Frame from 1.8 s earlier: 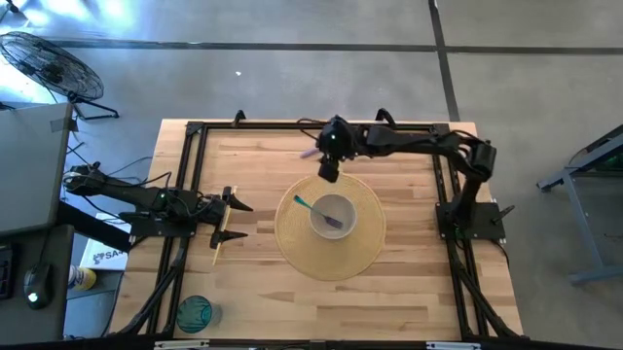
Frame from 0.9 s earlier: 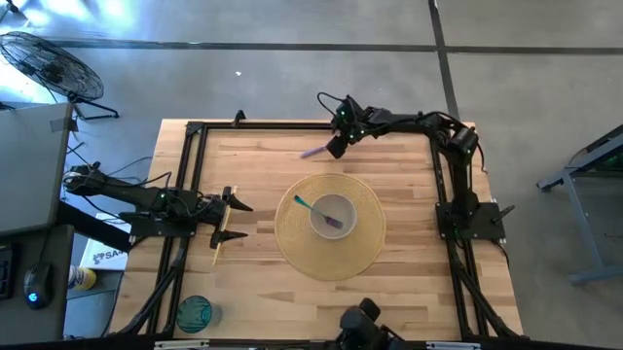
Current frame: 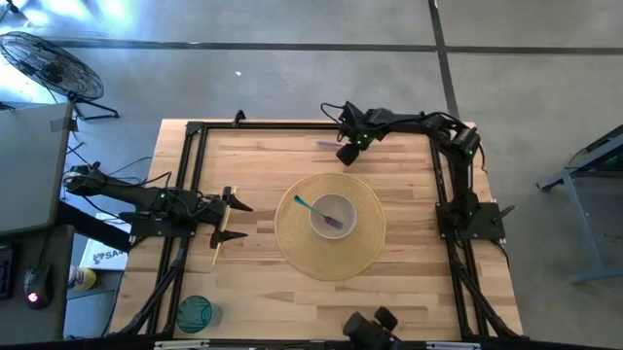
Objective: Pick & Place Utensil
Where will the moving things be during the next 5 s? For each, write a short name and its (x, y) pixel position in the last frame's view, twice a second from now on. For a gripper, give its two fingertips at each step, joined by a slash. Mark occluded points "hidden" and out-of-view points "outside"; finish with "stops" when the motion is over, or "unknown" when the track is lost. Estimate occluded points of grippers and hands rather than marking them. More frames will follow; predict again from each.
purple-handled spoon: (339, 145) (340, 145) (342, 146) (346, 149) (355, 155) stops
robot's right gripper: (348, 153)/(354, 147) (345, 151)/(350, 144) (340, 146)/(344, 139) (352, 157)/(356, 150) (350, 152)/(355, 145) (350, 154)/(355, 148) (352, 154)/(354, 152) (350, 151)/(353, 148) (351, 152)/(352, 150) stops

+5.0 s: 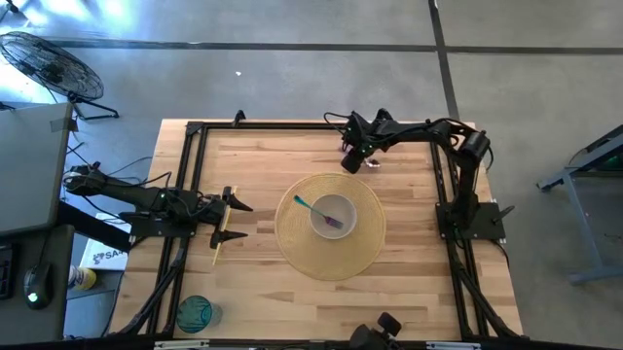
purple-handled spoon: (359, 157) (359, 157) (358, 157) (351, 155) (338, 171) (324, 195) (326, 203) (326, 209) stops
robot's right gripper: (353, 156)/(356, 152) (354, 154)/(356, 151) (352, 155)/(353, 153) (345, 151)/(347, 149) (333, 166)/(334, 164) (320, 192)/(322, 190) (320, 200)/(322, 198) (319, 206)/(322, 203) (318, 206)/(322, 201) (334, 210)/(337, 204) (342, 236)/(343, 230)

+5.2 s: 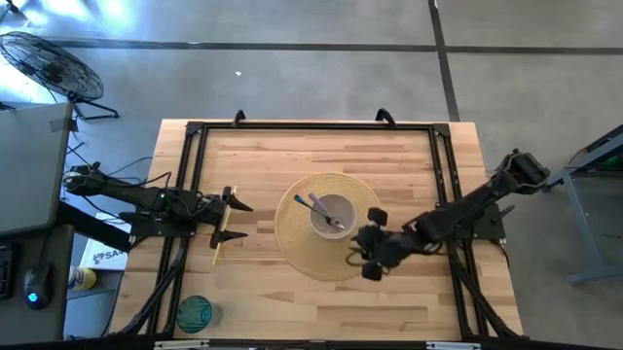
robot's left gripper: (252, 211)/(248, 235) (253, 210)/(248, 234) (247, 212)/(232, 231) (247, 221)/(228, 244) (265, 231)/(249, 257) (276, 239)/(260, 265) (250, 254)/(244, 276) (225, 284)/(229, 300) (205, 307)/(214, 320) stops
robot's right gripper: (349, 248)/(350, 240) (356, 267)/(356, 259) (353, 266)/(353, 258) (352, 264)/(352, 258) (352, 263)/(352, 257) (352, 262)/(352, 257) (351, 262)/(352, 256) (349, 254)/(350, 249) stops

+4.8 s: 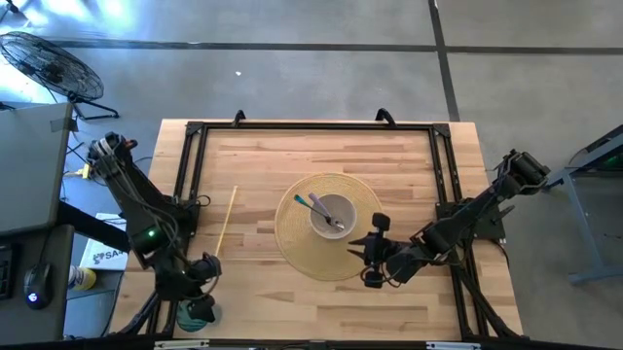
robot's left gripper: (206, 301)/(214, 319) (209, 286)/(210, 304) (226, 220)/(227, 247) (234, 210)/(237, 236) (240, 223)/(236, 251) (255, 223)/(247, 249) (251, 246)/(234, 268) (237, 265)/(214, 281) (233, 268)/(209, 282) (224, 277)/(199, 289) (219, 284)/(191, 296)
robot's right gripper: (348, 250)/(349, 245) (348, 249)/(349, 244) (347, 243)/(349, 238) (347, 245)/(348, 239) (347, 245)/(348, 239) (347, 245)/(348, 239) (347, 245)/(348, 240) (349, 262)/(349, 256) (353, 274)/(352, 269) stops

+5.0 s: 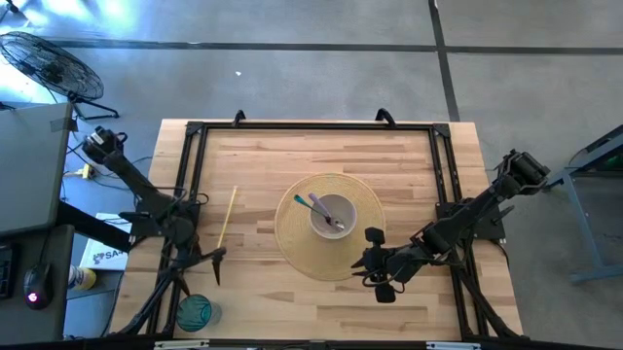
teal glass cup: (199, 314) (200, 314) (205, 315) (210, 316) (210, 316) (210, 316) (210, 316) (210, 316) (210, 317) (211, 319) (213, 322)
robot's left gripper: (219, 284)/(191, 296) (219, 292)/(191, 301) (226, 293)/(197, 303) (223, 294)/(194, 303) (226, 294)/(198, 303) (233, 294)/(205, 304) (233, 298)/(205, 306) (235, 305)/(208, 314) (234, 314)/(207, 322) (237, 317)/(209, 325) (234, 321)/(212, 327)

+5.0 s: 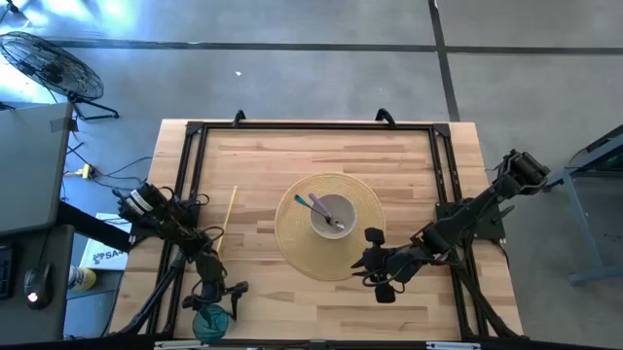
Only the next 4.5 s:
teal glass cup: (213, 322) (216, 322) (232, 312) (254, 287) (256, 268) (254, 253) (259, 249) (264, 246) stops
robot's left gripper: (234, 321)/(212, 327) (236, 320)/(214, 326) (247, 313)/(227, 324) (266, 291)/(249, 305) (267, 269)/(253, 285) (266, 252)/(256, 271) (272, 244)/(266, 265) (274, 241)/(268, 264) stops

